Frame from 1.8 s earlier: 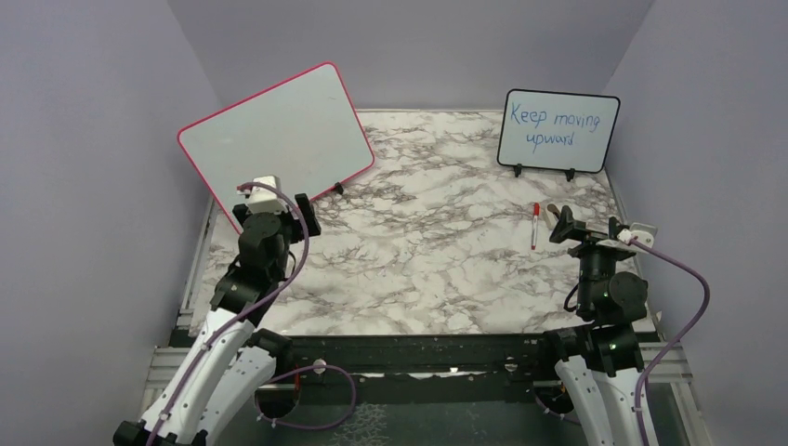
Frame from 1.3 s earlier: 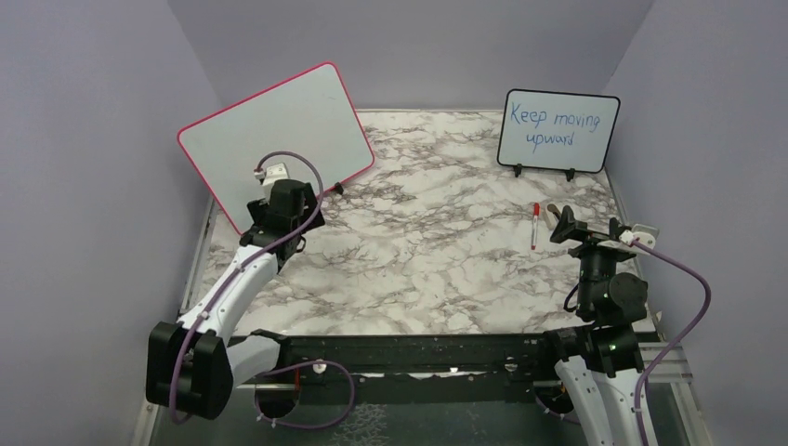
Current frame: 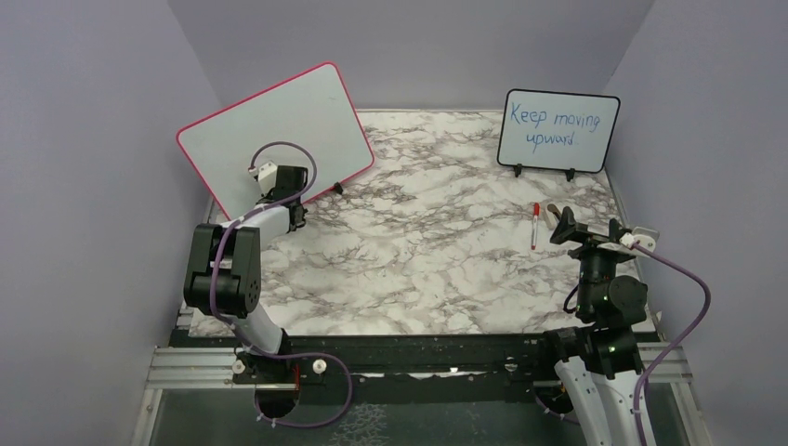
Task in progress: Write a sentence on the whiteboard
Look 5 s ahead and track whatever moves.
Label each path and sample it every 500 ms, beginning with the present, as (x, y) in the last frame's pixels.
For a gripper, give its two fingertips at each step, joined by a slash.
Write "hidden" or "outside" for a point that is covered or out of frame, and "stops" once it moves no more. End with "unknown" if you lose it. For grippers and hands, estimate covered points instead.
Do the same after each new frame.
red-framed whiteboard: (278, 147) (311, 159) (343, 172) (368, 182) (392, 190) (415, 199) stops
robot's left gripper: (286, 215)/(289, 213) (306, 220)/(308, 218) (344, 243)/(346, 242) (380, 260)/(382, 259) (403, 265)/(405, 265) (404, 270)/(416, 266) (392, 254)/(427, 249) (341, 208)/(380, 208) (297, 190)/(340, 192) (276, 199)/(319, 197) (276, 196)/(319, 194)
robot's right gripper: (568, 206)/(611, 216) (570, 206)/(613, 217) (572, 207)/(616, 217) (573, 207)/(617, 218) (572, 207)/(616, 218) (571, 207)/(615, 217) (560, 202)/(602, 212) (533, 204)/(571, 215) (533, 204)/(570, 220) (527, 222)/(552, 232) (531, 232)/(546, 239)

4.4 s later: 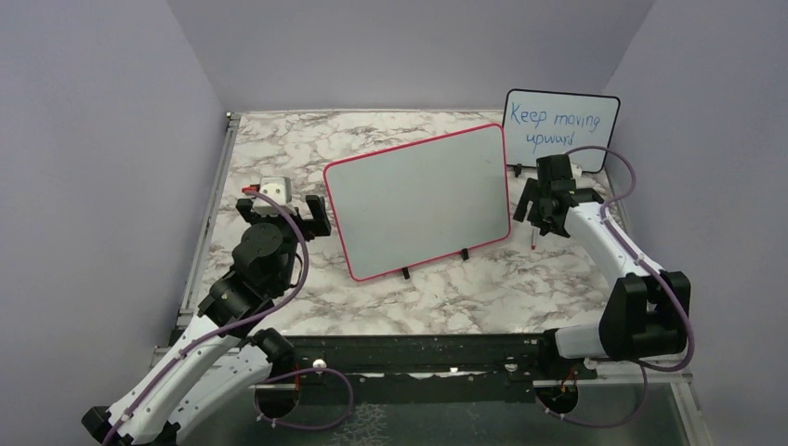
white marker pen: (534, 228) (534, 228) (534, 227) (535, 221) (511, 206) (464, 215) (418, 239) (399, 245) (396, 246) (393, 240) (393, 237)
red marker cap: hidden hidden hidden hidden (494, 174) (456, 191) (402, 216) (383, 223) (373, 224) (366, 222) (364, 222)
robot's left gripper: (277, 198)/(320, 197) (275, 196)/(318, 194) (283, 196)/(325, 195) (302, 197)/(342, 202) (322, 194)/(360, 205) (348, 202)/(381, 210) (369, 212)/(391, 209) (378, 220)/(387, 217) (379, 215)/(380, 215) (369, 214)/(370, 213) (368, 214)/(368, 213)
robot's right gripper: (523, 219)/(554, 230) (530, 229)/(546, 236) (531, 233)/(536, 235) (531, 232)/(532, 232) (520, 203)/(522, 203) (461, 220)/(462, 220) (416, 250)/(417, 249) (401, 248)/(402, 247) (394, 247)/(395, 245) (383, 248)/(397, 233) (384, 245)/(399, 232)

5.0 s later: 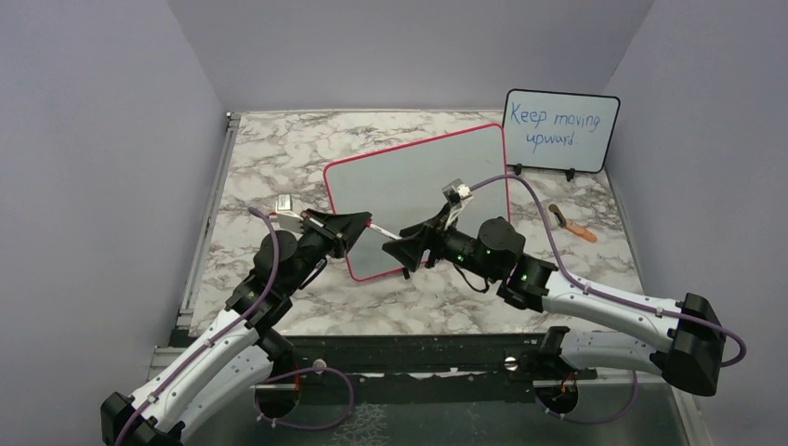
white marker pen: (393, 237) (393, 238) (393, 235) (393, 235) (393, 236) (401, 242) (418, 243) (432, 237) (435, 236) (432, 238) (428, 238)
red marker cap: (364, 222) (363, 227) (361, 224) (362, 224) (361, 224) (353, 220) (345, 198) hidden hidden (295, 209) (300, 225)
robot's left gripper: (368, 214)/(368, 213) (368, 219)/(368, 218) (365, 216)/(365, 215) (366, 217)/(366, 216) (364, 215)/(364, 214) (355, 209)/(354, 208) (343, 194)/(344, 193) (333, 158)/(335, 158) (283, 163)/(284, 163) (295, 207)/(296, 206) (302, 224)/(303, 224)
robot's right gripper: (384, 245)/(399, 232) (379, 239)/(392, 229) (380, 237)/(391, 230) (381, 236)/(387, 232) (382, 237)/(384, 235) (398, 244)/(399, 242) (417, 246)/(419, 244) (431, 235)/(434, 234) (433, 237)/(435, 235) (429, 239)/(432, 237) (425, 239)/(427, 237)

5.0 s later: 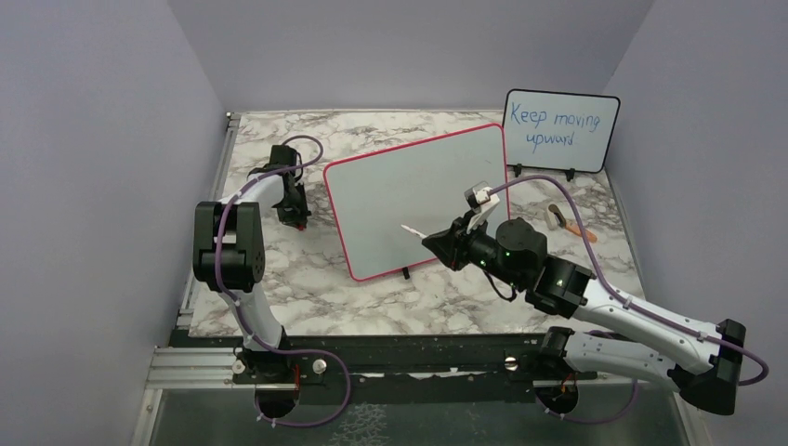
white marker pen: (428, 238) (431, 236) (433, 231) (435, 226) (432, 224) (424, 224) (412, 225) (392, 233) hidden hidden hidden
robot's left gripper: (302, 224)/(303, 224) (290, 223)/(312, 219) (271, 180)/(305, 172) (311, 151)/(335, 154) (338, 158)/(346, 161) (350, 173)/(351, 174) (355, 184)/(355, 184) stops
robot's right gripper: (425, 239)/(427, 237) (426, 238)/(429, 236) (429, 231)/(432, 229) (432, 222)/(435, 220) (426, 223)/(429, 220) (417, 220)/(420, 218) (406, 223)/(409, 221) (383, 228)/(386, 225) (374, 222)/(378, 220) stops

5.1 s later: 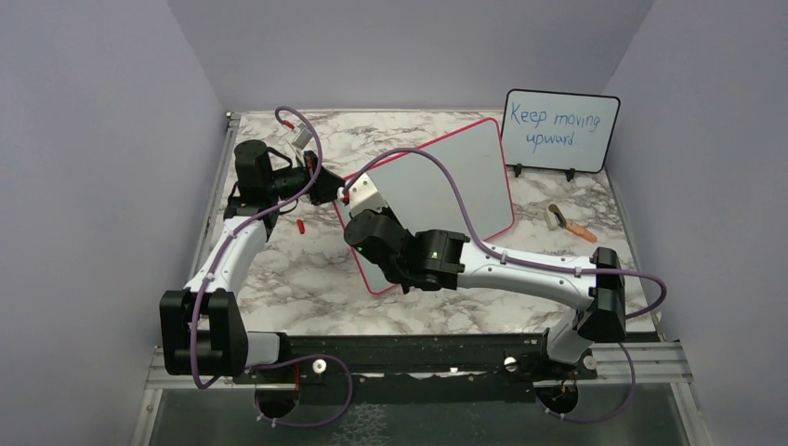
robot's right gripper: (371, 219)/(374, 217) (370, 220)/(374, 218) (369, 219)/(372, 216) (364, 218)/(367, 215) (358, 224)/(361, 221) (362, 232)/(365, 230) (369, 238)/(373, 236) (376, 235)/(379, 232) stops

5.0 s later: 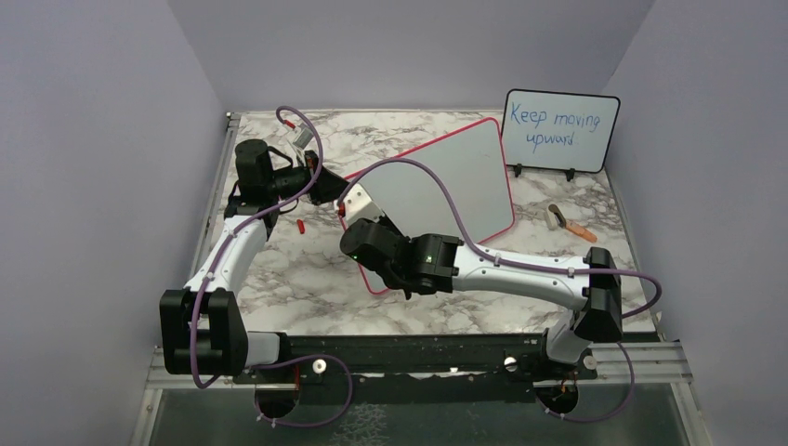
robot's right gripper: (375, 230)/(378, 227) (370, 231)/(373, 229) (370, 232)/(373, 229) (369, 233)/(373, 230) (375, 229)/(378, 226) (382, 229)/(385, 227) (384, 225)/(388, 222) (385, 224)/(388, 222) (381, 226)/(385, 224) (385, 230)/(389, 228) (391, 228)/(394, 226)

